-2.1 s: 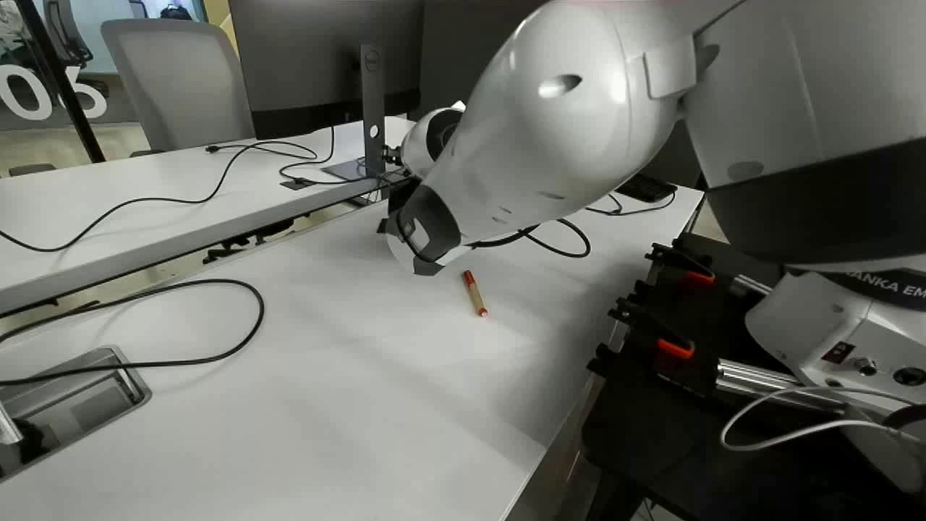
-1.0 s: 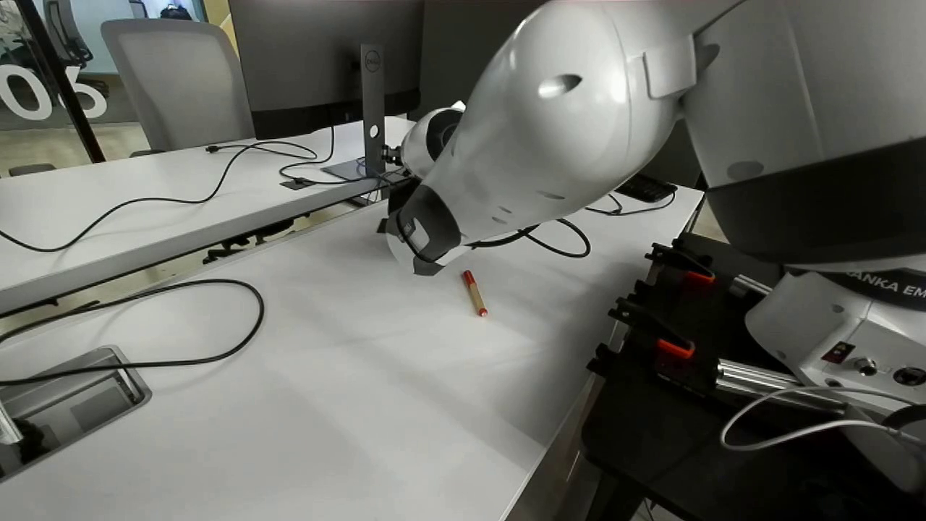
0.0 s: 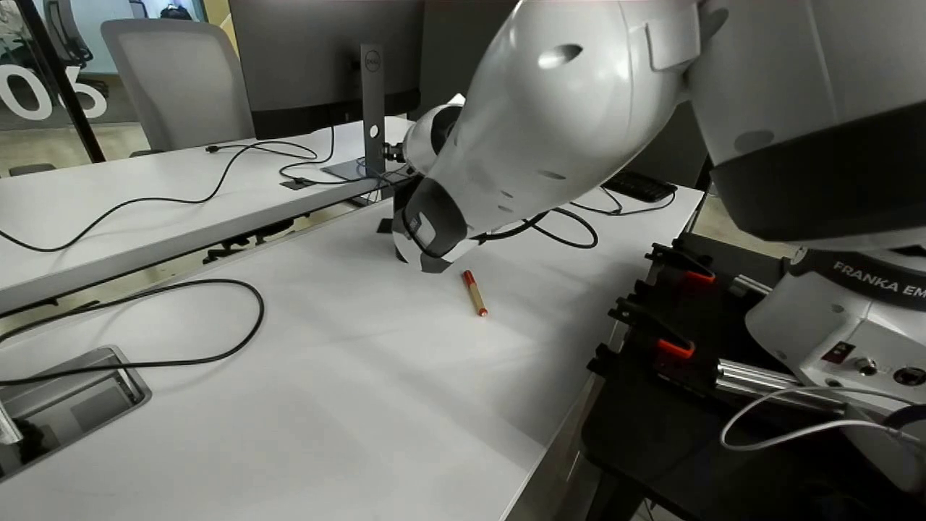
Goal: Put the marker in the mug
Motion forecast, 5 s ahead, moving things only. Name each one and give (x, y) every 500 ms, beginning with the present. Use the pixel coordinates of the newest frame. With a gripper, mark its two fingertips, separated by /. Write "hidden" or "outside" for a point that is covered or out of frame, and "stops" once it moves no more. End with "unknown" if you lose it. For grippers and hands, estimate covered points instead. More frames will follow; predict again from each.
gripper: (433, 157)/(390, 156) (419, 154)/(375, 161) (410, 143)/(367, 157) (418, 134)/(380, 155) (438, 136)/(403, 163) (440, 137)/(407, 164) (450, 156)/(419, 185) (479, 181)/(448, 209) (482, 202)/(450, 230) (482, 203)/(448, 230) (483, 232)/(443, 254)

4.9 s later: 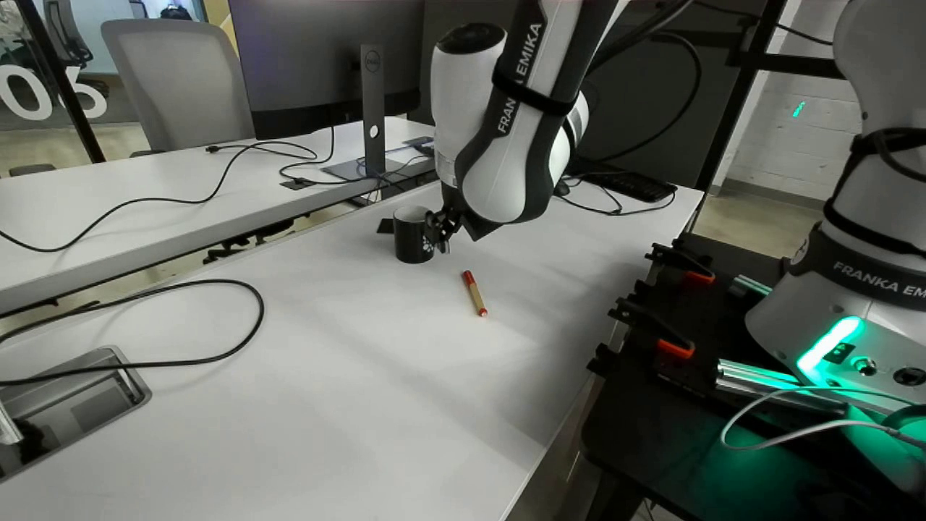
gripper: (483, 227)/(445, 250) (478, 253)/(433, 267) (488, 259)/(441, 266) (497, 266)/(451, 272) (499, 264)/(453, 270) (499, 264)/(454, 270) (499, 267)/(454, 273) (493, 272)/(450, 280) (493, 276)/(450, 283) (487, 277)/(458, 281) (476, 276)/(467, 277)

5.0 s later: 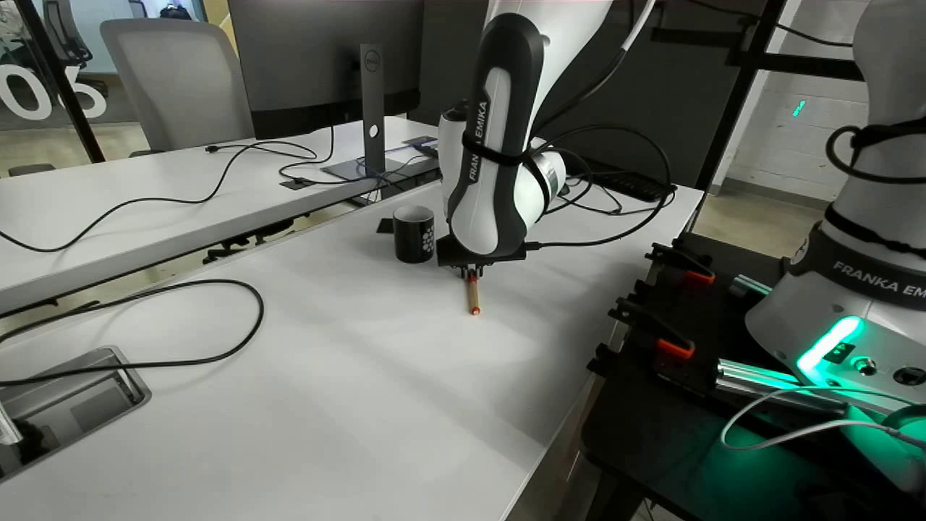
tan marker with red cap: (473, 292) (472, 292) (473, 282) (477, 256) (477, 240) (476, 240) (466, 230) (433, 190) (414, 176) (409, 179) hidden
gripper: (476, 276)/(467, 277) (476, 276)/(467, 277) (474, 270)/(465, 270) (479, 236)/(470, 237) (476, 219)/(467, 219) (476, 219)/(467, 220) (467, 212)/(457, 213) (434, 165)/(425, 163) (413, 149)/(403, 147) (412, 150)/(403, 148) (420, 135)/(411, 133)

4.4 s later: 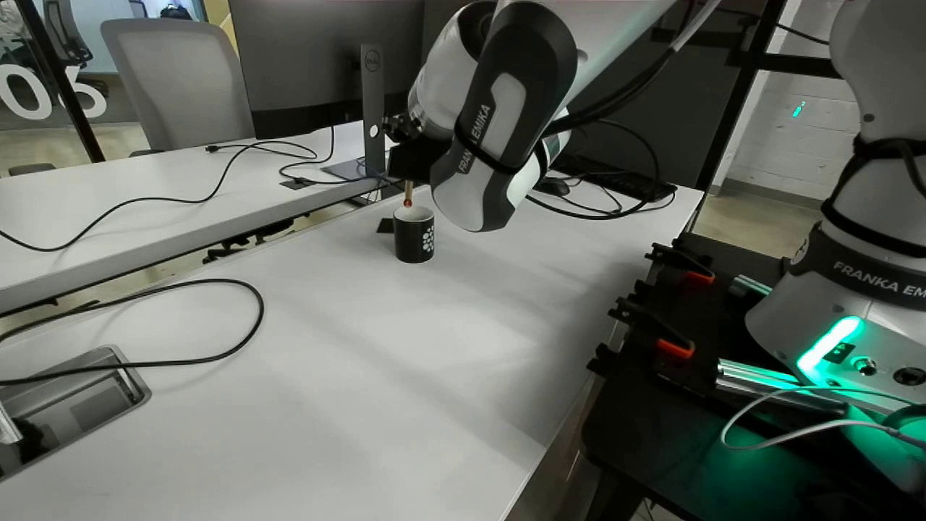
gripper: (412, 150)/(403, 148) (417, 142)/(408, 140) (418, 118)/(409, 116) (419, 130)/(409, 129) (419, 135)/(409, 133) (419, 136)/(409, 135) (414, 137)/(404, 136) (415, 137)/(406, 135) (414, 143)/(405, 142) (423, 131)/(414, 130) (423, 131)/(415, 130)

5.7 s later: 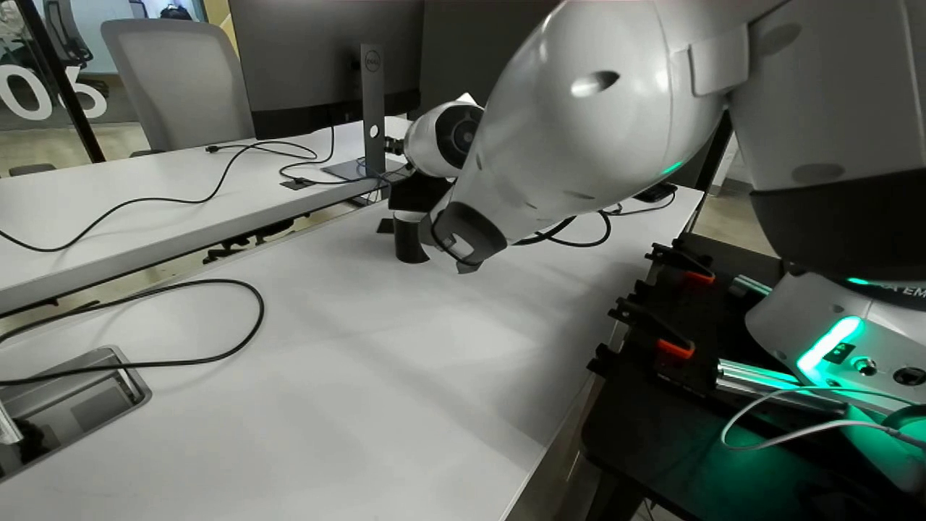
gripper: (414, 153)/(406, 152) (424, 155)/(416, 154) (422, 155)/(413, 154) (413, 158)/(402, 157) (422, 160)/(387, 155) (423, 159)/(379, 154) (423, 159)/(379, 154) (423, 159)/(379, 154) (424, 157)/(379, 152) (407, 94)/(355, 91) (423, 49)/(368, 43)

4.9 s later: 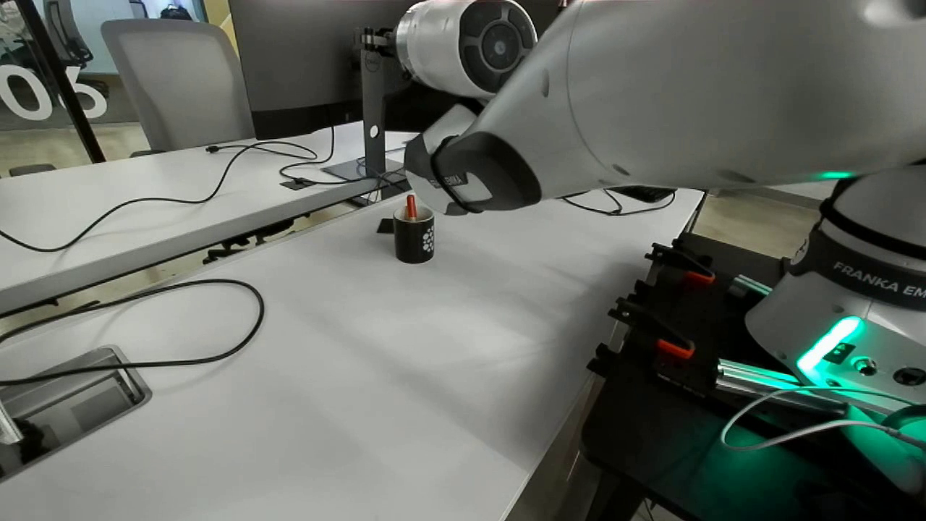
gripper: (421, 50)/(366, 44) (425, 49)/(371, 43) (418, 30)/(362, 24) outside outside outside outside outside (367, 19)/(308, 1) (367, 38)/(309, 15) (369, 44)/(311, 20)

